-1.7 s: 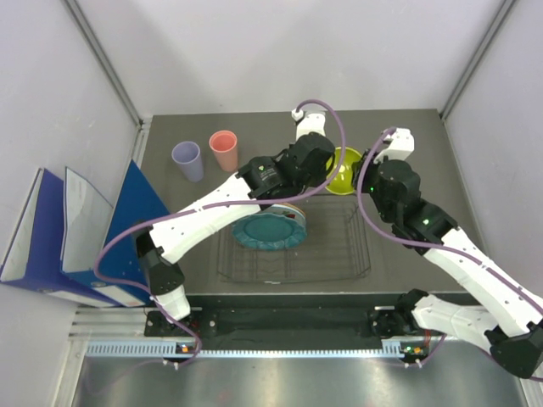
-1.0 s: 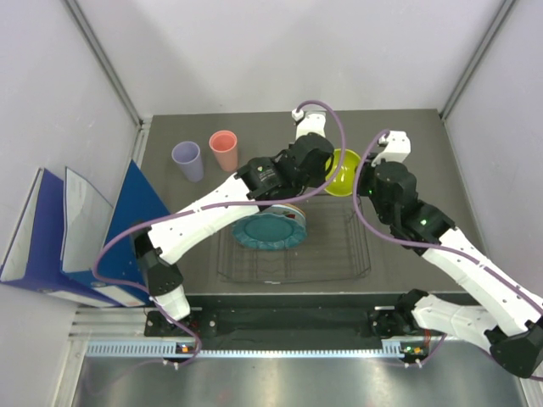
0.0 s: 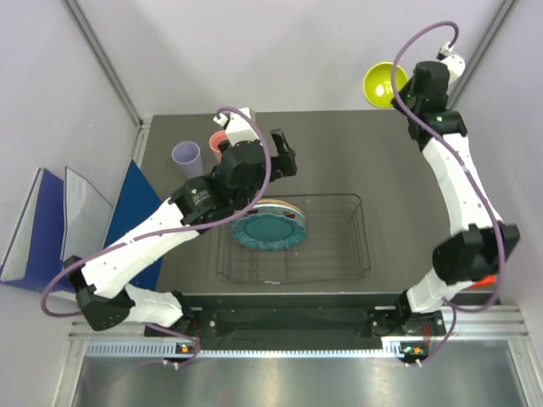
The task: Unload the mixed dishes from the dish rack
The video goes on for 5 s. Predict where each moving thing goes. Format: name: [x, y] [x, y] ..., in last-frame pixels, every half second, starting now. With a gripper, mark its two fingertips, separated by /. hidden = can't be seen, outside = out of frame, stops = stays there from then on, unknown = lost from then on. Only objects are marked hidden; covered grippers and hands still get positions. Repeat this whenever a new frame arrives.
yellow-green bowl: [385, 85] [420, 126] [416, 139] [413, 144] [412, 150] stops
robot's left gripper: [259, 158]/[292, 151] [252, 173]/[284, 168] [257, 180]/[289, 175] [262, 183]/[293, 179] [262, 183]/[293, 180] [259, 180]/[290, 177] [245, 183]/[277, 191] [230, 189]/[255, 215] [230, 202]/[251, 224] [241, 217]/[255, 237] [240, 210]/[253, 232]
robot's right gripper: [399, 95]/[399, 96] [434, 140]/[434, 140] [425, 154]/[425, 154] [422, 158]/[423, 160] [419, 157]/[427, 165] [424, 95]/[435, 110] [333, 157]/[349, 160] [333, 164]/[350, 165] [331, 174]/[347, 175] [328, 176]/[344, 177] [326, 179]/[342, 179]

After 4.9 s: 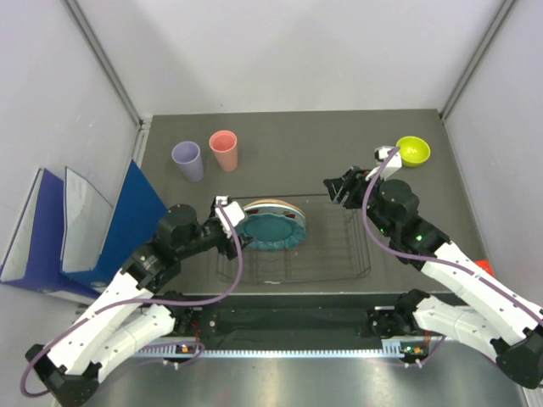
robot's left gripper: [242, 215]/[255, 237] [205, 151]/[239, 166] [240, 145]/[266, 154] [263, 166]/[273, 186] [253, 199]/[261, 224] [245, 205]/[257, 224] [246, 210]/[256, 228] [250, 215]/[258, 232] [255, 215]/[261, 226] [259, 214]/[262, 219] [258, 216]/[260, 221]
robot's right gripper: [326, 179]/[342, 179] [326, 180]/[341, 179] [328, 179]/[343, 179] [326, 182]/[342, 182] [323, 184]/[338, 183] [319, 185]/[334, 185] [316, 187]/[331, 186] [315, 187]/[330, 187] [315, 189]/[330, 188] stops

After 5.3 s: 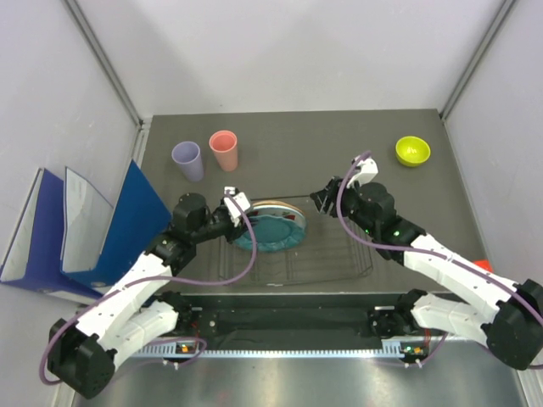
teal scalloped plate: [269, 232] [269, 231] [270, 221] [272, 222] [273, 226] [277, 218] [287, 195] [298, 166] [310, 137] [307, 122] [311, 121]
robot's left gripper: [255, 217]/[257, 221] [255, 214]/[258, 218] [258, 197]/[260, 201] [262, 201]/[264, 204] [263, 204]/[264, 207] [267, 197]/[269, 200] [277, 176]/[279, 179] [295, 133]/[297, 134] [287, 122]/[288, 121] [285, 116]/[286, 114] [286, 115]/[287, 113]
robot's right gripper: [312, 194]/[327, 193] [311, 195]/[325, 194] [311, 192]/[325, 192] [312, 190]/[327, 190] [313, 190]/[327, 190] [313, 191]/[328, 190] [344, 145]/[363, 148] [366, 135]/[384, 140] [372, 136]/[392, 142] [370, 116]/[396, 126] [340, 110]/[364, 120]

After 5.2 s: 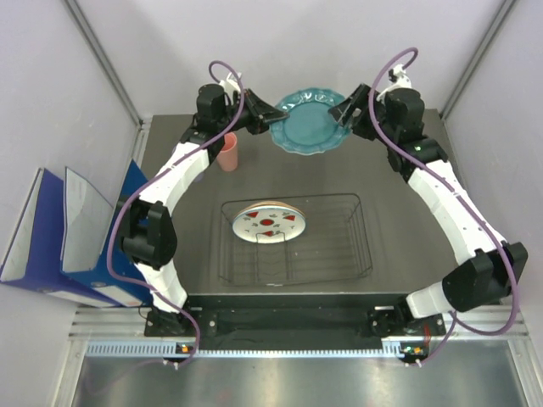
teal scalloped plate: [311, 121] [307, 120] [307, 125] [305, 129] [304, 128] [300, 131] [301, 133] [300, 133] [302, 135] [342, 90] [334, 130]
robot's left gripper: [286, 115]/[287, 114] [285, 115]/[286, 114] [286, 118]/[287, 117] [282, 121]/[284, 120] [282, 121]/[283, 119] [280, 122]/[280, 120] [281, 124]/[281, 122] [280, 123]/[281, 121] [273, 121]/[280, 104] [250, 122]/[256, 102] [261, 133]/[268, 115]
robot's right gripper: [331, 110]/[350, 119] [328, 114]/[336, 118] [327, 119]/[335, 123] [334, 128]/[335, 129] [331, 127]/[332, 128] [327, 129]/[328, 130] [320, 133]/[323, 136] [321, 136]/[322, 137] [322, 138]/[323, 139] [359, 99]/[359, 100] [349, 137]/[350, 138]

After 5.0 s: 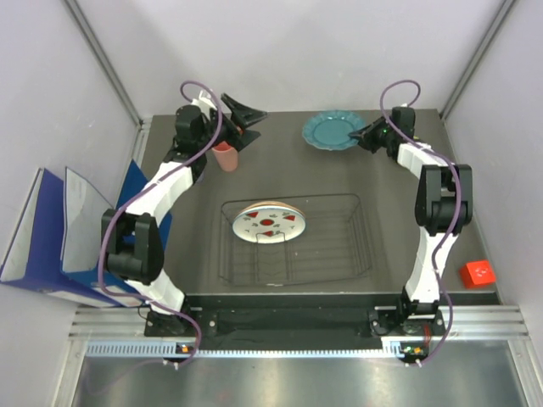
teal scalloped plate: [334, 130] [331, 143] [327, 147] [326, 151] stops
robot's left gripper: [260, 132]/[267, 114] [268, 139]/[276, 122] [269, 141]/[277, 124] [269, 143]/[277, 127] [258, 146]/[272, 131] [245, 155]/[270, 169] [246, 210]/[247, 212] [252, 220]/[255, 227] [252, 210]/[255, 217] [252, 204]/[255, 211] [256, 206]/[258, 214]
robot's right gripper: [350, 136]/[350, 137] [345, 149]/[345, 149] [338, 147]/[344, 156] [340, 150]/[350, 163] [354, 148]/[367, 161] [329, 145]/[344, 148] [341, 160]/[356, 161] [336, 168]/[351, 170] [333, 172]/[348, 173] [330, 173]/[344, 174] [329, 173]/[343, 174]

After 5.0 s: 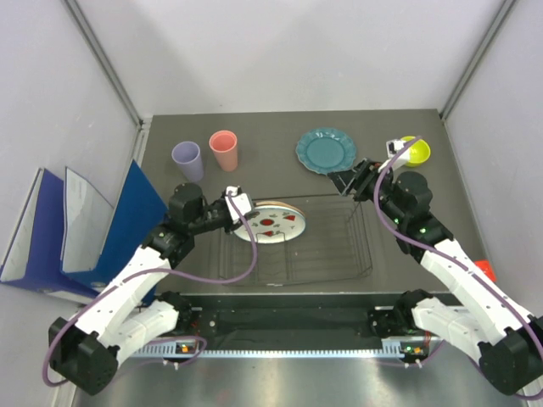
white watermelon-pattern plate: [269, 225] [270, 224] [272, 222] [273, 222] [274, 222] [275, 222] [274, 221] [275, 226] [278, 235] stops
orange-rimmed plate: [270, 220] [271, 219] [272, 217] [273, 217] [274, 217] [275, 217] [274, 216] [274, 221] [274, 231] stops
wire dish rack: [295, 239] [296, 238] [298, 237] [299, 237] [301, 237] [301, 237] [300, 237] [298, 242] [294, 252] stops
robot's left gripper: [256, 205]/[259, 213] [261, 202]/[263, 208] [262, 202]/[264, 207] [256, 203]/[262, 216] [260, 205]/[262, 209] [259, 205]/[261, 210] [260, 201]/[262, 207] [261, 205]/[263, 211] [266, 219]/[268, 225] [270, 214]/[272, 220] [269, 214]/[271, 221]
robot's right gripper: [329, 173]/[343, 174] [328, 173]/[342, 175] [327, 176]/[341, 178] [326, 176]/[340, 177] [326, 177]/[339, 178] [325, 177]/[338, 179] [325, 177]/[337, 179] [323, 180]/[336, 182] [320, 183]/[333, 185] stops

